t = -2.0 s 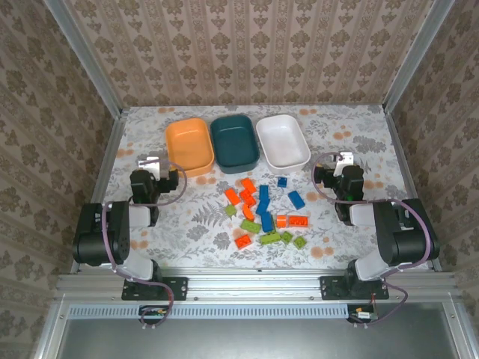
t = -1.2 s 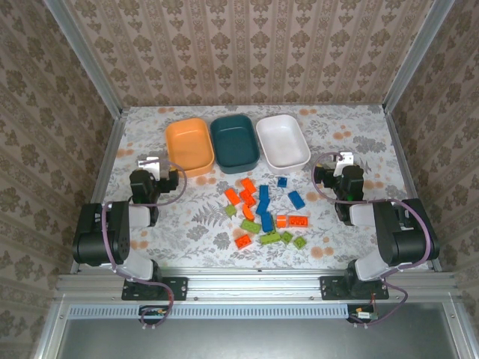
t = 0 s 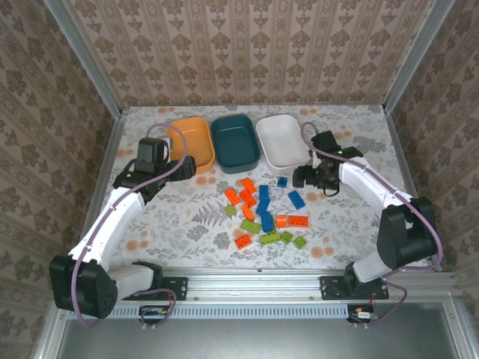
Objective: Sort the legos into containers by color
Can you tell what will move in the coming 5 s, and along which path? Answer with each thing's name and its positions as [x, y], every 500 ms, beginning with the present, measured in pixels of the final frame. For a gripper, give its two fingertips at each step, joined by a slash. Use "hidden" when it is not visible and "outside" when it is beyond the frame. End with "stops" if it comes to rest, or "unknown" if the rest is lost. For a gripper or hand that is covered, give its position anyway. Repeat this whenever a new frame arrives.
curved blue brick: [296, 200] [296, 200] [299, 200] [302, 195] [303, 171] [285, 141] [277, 156] [274, 159] stops
robot's left gripper: [162, 167]/[189, 164] [162, 171]/[189, 168] [158, 172]/[185, 166] [157, 172]/[183, 166] [157, 170]/[182, 161] [159, 169]/[182, 159] [158, 178]/[180, 167] [161, 178]/[182, 166] [169, 178]/[190, 166] stops
robot's right gripper: [299, 183]/[322, 184] [290, 202]/[308, 199] [294, 201]/[304, 199] [298, 202]/[305, 201] [301, 171]/[308, 173] [280, 139]/[287, 142] [274, 154]/[284, 156] [283, 166]/[299, 168] [276, 186]/[293, 187] [278, 183]/[291, 184] [283, 185]/[290, 186]

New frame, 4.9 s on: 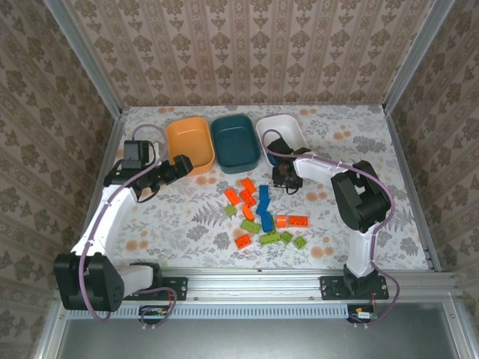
rectangular blue brick: [263, 193] [263, 193] [263, 193] [263, 193] [263, 192] [263, 192] hidden hidden hidden [283, 151] [291, 147]
robot's left gripper: [169, 178]/[189, 166] [184, 181]/[206, 172] [214, 180]/[237, 178] [225, 183]/[247, 183] [255, 189]/[272, 192] [258, 195]/[272, 198] [258, 195]/[267, 197] [247, 193]/[255, 195] [261, 152]/[269, 152] [270, 149]/[282, 147] [263, 143]/[280, 139]
robot's right gripper: [281, 183]/[288, 184] [290, 175]/[297, 176] [274, 157]/[283, 160] [282, 155]/[297, 159] [303, 191]/[319, 196] [305, 191]/[320, 197] [304, 190]/[319, 196] [303, 189]/[318, 195] [302, 192]/[318, 198] [308, 216]/[325, 225] [299, 222]/[318, 232]

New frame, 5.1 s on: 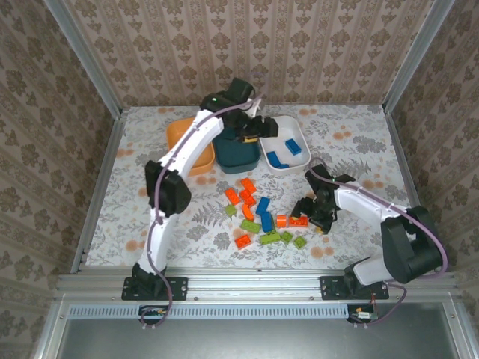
long orange brick: [298, 221] [298, 222] [297, 222] [297, 223] [285, 185] [256, 155] [236, 154] stops
robot's left gripper: [257, 139]/[275, 136] [221, 158]/[241, 154] [206, 164]/[227, 159] [204, 166]/[225, 161] [190, 167]/[212, 160] [175, 178]/[198, 169] [180, 185]/[203, 177] [198, 189]/[220, 180] stops
robot's right gripper: [296, 219]/[315, 229] [291, 211]/[308, 222] [291, 211]/[306, 219] [294, 221]/[304, 226] [288, 190]/[293, 193] [253, 146]/[257, 149] [243, 147]/[254, 153] [278, 193]/[292, 197] [278, 216]/[291, 218] [277, 221]/[290, 221] [281, 221]/[292, 221]

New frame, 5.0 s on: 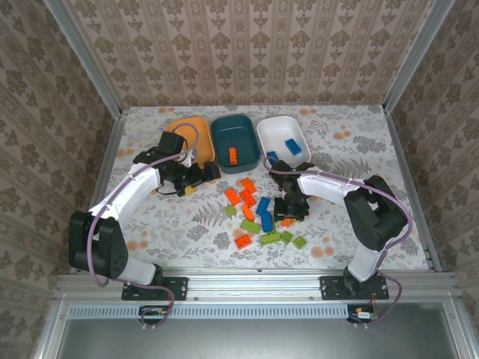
small orange brick: [285, 221] [284, 200] [244, 159] [236, 161] stops
rectangular blue brick: [266, 221] [266, 221] [266, 221] [266, 221] [266, 221] [267, 222] [267, 222] [276, 199] [284, 172] [280, 156] [278, 146]
robot's left gripper: [197, 189]/[218, 178] [196, 189]/[218, 178] [189, 192]/[210, 181] [193, 197]/[217, 190] [212, 197]/[234, 194] [209, 194]/[231, 188] [204, 193]/[225, 186] [202, 195]/[224, 187] [202, 194]/[224, 187] [199, 195]/[221, 187] [195, 195]/[216, 186]
robot's right gripper: [281, 221]/[292, 221] [280, 201]/[287, 201] [242, 157]/[248, 160] [237, 152]/[248, 157] [265, 189]/[278, 191] [260, 215]/[274, 213] [260, 222]/[274, 217] [266, 213]/[274, 210] [287, 163]/[294, 165] [280, 147]/[286, 150] [276, 132]/[288, 140]

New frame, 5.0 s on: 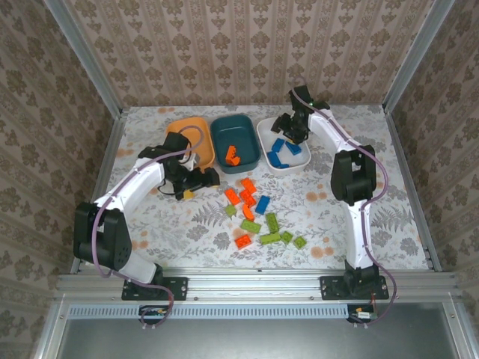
rectangular blue brick: [263, 205] [263, 205] [263, 205] [263, 205] [263, 205] [267, 205] [284, 205] [297, 169] [287, 157] stops
robot's left gripper: [195, 195]/[216, 186] [196, 190]/[218, 181] [195, 191]/[215, 181] [192, 192]/[212, 182] [190, 193]/[211, 182] [190, 193]/[211, 182] [192, 194]/[212, 183] [192, 188]/[213, 177] [189, 190]/[210, 179] [187, 192]/[209, 181] [198, 187]/[219, 178]
robot's right gripper: [276, 132]/[288, 140] [279, 146]/[295, 154] [262, 197]/[280, 200] [260, 203]/[277, 206] [259, 203]/[275, 205] [263, 203]/[274, 205] [279, 202]/[287, 204] [294, 166]/[301, 169] [281, 149]/[287, 152] [279, 143]/[291, 149] [288, 183]/[306, 187]

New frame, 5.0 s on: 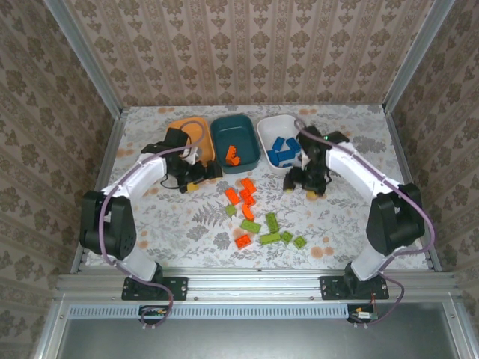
small square green brick: [299, 242] [299, 242] [301, 242] [303, 241] [292, 176] [284, 160] [284, 159] [284, 159] [266, 151] [245, 142] [234, 137]
robot's left gripper: [199, 187]/[220, 178] [209, 183]/[230, 174] [209, 184]/[230, 175] [208, 185]/[229, 176] [205, 186]/[226, 177] [198, 187]/[220, 178] [201, 186]/[222, 176] [198, 187]/[218, 177] [193, 188]/[213, 176] [181, 182]/[203, 171] [165, 173]/[188, 162]
robot's right gripper: [289, 191]/[307, 195] [293, 238]/[311, 240] [295, 246]/[311, 246] [297, 245]/[306, 245] [288, 177]/[295, 180] [276, 155]/[289, 160] [286, 153]/[299, 157] [280, 156]/[292, 157] [282, 160]/[288, 161] [274, 142]/[279, 144] [201, 148]/[205, 151]

